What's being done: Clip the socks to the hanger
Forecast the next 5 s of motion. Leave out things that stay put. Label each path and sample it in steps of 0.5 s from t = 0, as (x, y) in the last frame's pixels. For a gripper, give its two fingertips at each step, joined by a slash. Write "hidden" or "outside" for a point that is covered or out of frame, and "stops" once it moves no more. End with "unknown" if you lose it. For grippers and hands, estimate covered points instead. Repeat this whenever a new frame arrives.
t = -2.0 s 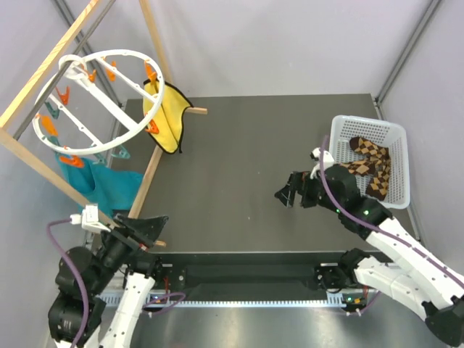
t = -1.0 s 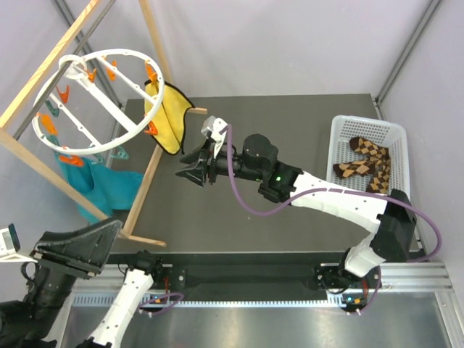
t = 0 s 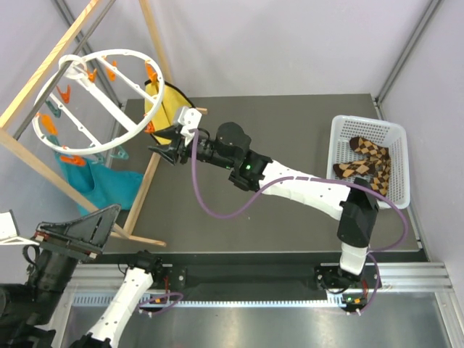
robot's left gripper: (111, 205)/(115, 204) (119, 202)/(123, 201) (124, 199)/(129, 197) (125, 198)/(130, 196) (134, 185)/(140, 181) (140, 172)/(146, 167) (142, 172)/(148, 167) (142, 172)/(148, 167) (142, 172)/(148, 167) (140, 172)/(146, 167) (138, 172)/(145, 167)
robot's right gripper: (148, 146)/(153, 135) (143, 140)/(149, 128) (151, 156)/(162, 135) (146, 140)/(159, 117) (141, 136)/(151, 116) (149, 141)/(151, 138) (149, 144)/(157, 127) (143, 141)/(150, 125) (142, 140)/(147, 127) (142, 141)/(146, 132) (145, 144)/(147, 139)

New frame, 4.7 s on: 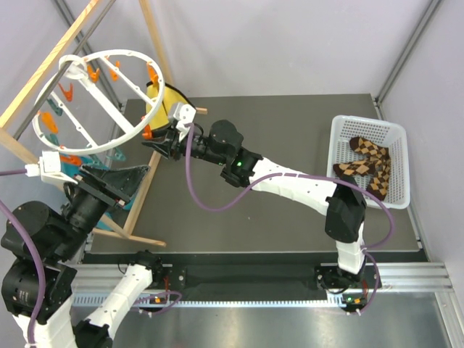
white round clip hanger: (99, 102) (98, 102) (101, 109) (104, 112) (105, 110) (106, 108) (109, 107) (107, 107) (101, 110) stops
robot's left gripper: (139, 172)/(145, 167) (137, 168)/(143, 165) (136, 160)/(143, 156) (144, 150)/(152, 146) (143, 145)/(150, 140) (143, 138)/(147, 134) (148, 136)/(152, 132) (149, 133)/(150, 132) (142, 136)/(144, 134) (141, 140)/(143, 139) (144, 141)/(146, 140)
robot's right gripper: (143, 139)/(145, 134) (145, 148)/(147, 143) (155, 152)/(156, 149) (155, 157)/(155, 155) (153, 156)/(153, 155) (152, 156)/(153, 155) (152, 155)/(152, 154) (151, 157)/(152, 154) (212, 145)/(227, 140) (337, 145)/(347, 149) (353, 148)/(362, 154)

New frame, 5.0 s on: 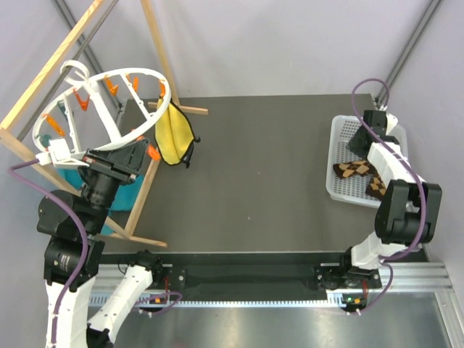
white round clip hanger: (102, 112) (102, 111) (102, 110) (104, 107) (107, 104) (110, 103) (113, 102) stops
brown argyle sock: (377, 164) (377, 164) (377, 164) (375, 160) (366, 128) (363, 130) (366, 167) stops
brown argyle sock: (357, 168) (357, 168) (357, 168) (354, 169) (348, 170) stops
robot's left gripper: (143, 141)/(145, 140) (146, 142)/(148, 140) (147, 140)/(150, 139) (149, 140)/(151, 139) (152, 140)/(154, 138) (154, 141)/(156, 139) (157, 143)/(159, 141) stops
robot's right gripper: (354, 149)/(362, 155) (354, 140)/(362, 146) (350, 144)/(357, 148) (356, 145)/(357, 145) (374, 95)/(374, 95) (390, 139)/(390, 139) (383, 136)/(395, 144) (348, 145)/(356, 148) (343, 146)/(351, 148) (344, 147)/(349, 149) (347, 147)/(347, 147)

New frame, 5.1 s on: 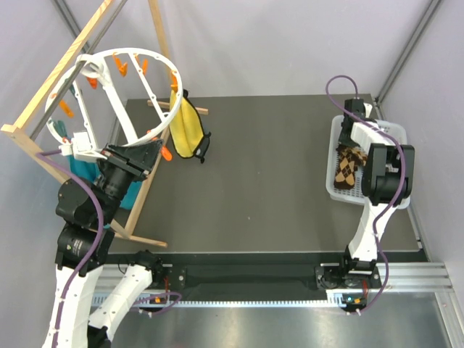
white round clip hanger: (114, 100) (114, 100) (115, 100) (118, 99) (118, 99) (105, 104) stops
brown argyle sock: (365, 165) (363, 157) (348, 155) (290, 151) (221, 164) (199, 167) (203, 169) (186, 173) (194, 173) (184, 177) (186, 176)
robot's right gripper: (349, 146)/(349, 146) (360, 133)/(360, 133) (353, 120)/(353, 120) (271, 131)/(271, 131) (206, 142)/(206, 142) (192, 144)/(193, 144) (189, 145)/(189, 145) (181, 146)/(181, 146) (177, 147)/(177, 147) (174, 148)/(174, 148) (173, 147)/(173, 147)

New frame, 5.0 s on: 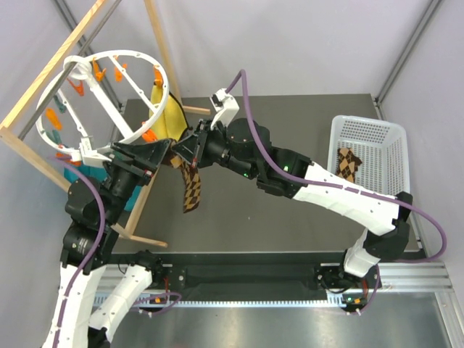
brown argyle sock: (186, 175) (186, 172) (149, 160) (175, 167) (166, 166) (174, 154) (169, 159) (167, 162) (168, 162) stops
robot's left gripper: (160, 152)/(167, 141) (135, 166)/(144, 158) (78, 185)/(86, 186) (86, 179)/(94, 177) (86, 182)/(95, 180) (91, 181)/(101, 177) (92, 181)/(102, 177) (95, 182)/(105, 179) (96, 182)/(106, 179) (97, 182)/(106, 180) (103, 182)/(113, 179)
robot's right gripper: (173, 147)/(174, 147) (169, 145)/(173, 144) (160, 153)/(172, 146) (131, 189)/(140, 173) (132, 182)/(140, 164) (129, 172)/(137, 156) (129, 166)/(137, 151) (129, 163)/(138, 148) (120, 163)/(129, 148) (118, 161)/(123, 153) (122, 163)/(124, 160)

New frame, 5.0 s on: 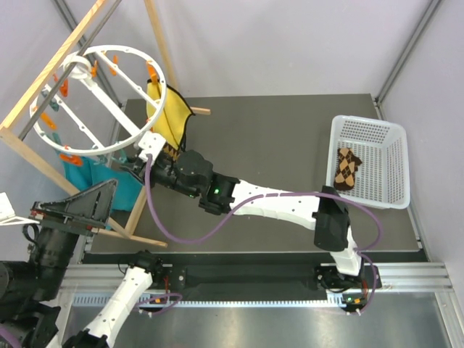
white round clip hanger: (98, 101) (104, 101) (102, 112) (105, 117) (103, 117) (107, 120) (103, 118) (100, 122) stops
brown argyle sock: (170, 160) (181, 156) (176, 156) (191, 156) (185, 158) (188, 159) (186, 149) (186, 164) (183, 156) (185, 160) (188, 157)
brown argyle sock: (347, 169) (347, 169) (347, 169) (347, 169) (347, 169) (347, 169) (347, 169) (347, 169) (347, 168) (351, 160) (359, 167)
wooden hanging rack: (102, 116) (102, 116) (105, 117) (111, 117) stops
robot's left gripper: (102, 182)/(112, 179) (128, 170)/(135, 166) (143, 156)/(148, 150) (145, 149)/(149, 143) (149, 144)/(153, 139) (148, 136)/(148, 136) (150, 137)/(150, 136) (149, 142)/(149, 142) stops
robot's right gripper: (121, 163)/(123, 159) (144, 152)/(145, 150) (155, 162)/(155, 161) (157, 163)/(156, 164) (156, 164)/(155, 164) (155, 161)/(154, 163) (255, 123)/(265, 123) (351, 146)/(364, 152) (349, 158)/(357, 161) (366, 139)/(366, 139) (364, 159)/(373, 163)

